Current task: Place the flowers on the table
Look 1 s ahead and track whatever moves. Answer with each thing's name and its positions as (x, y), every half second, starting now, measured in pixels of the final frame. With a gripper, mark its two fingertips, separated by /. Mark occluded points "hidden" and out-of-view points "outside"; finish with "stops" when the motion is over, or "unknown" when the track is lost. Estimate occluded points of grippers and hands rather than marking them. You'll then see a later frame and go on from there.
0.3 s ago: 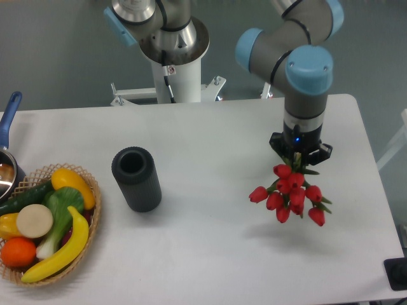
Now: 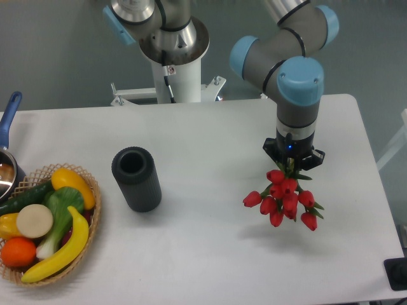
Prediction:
red tulip bouquet: (284, 196) (276, 203) (256, 220)
black robot gripper: (286, 168)/(295, 170) (277, 176)/(286, 178) (261, 184)/(285, 190)

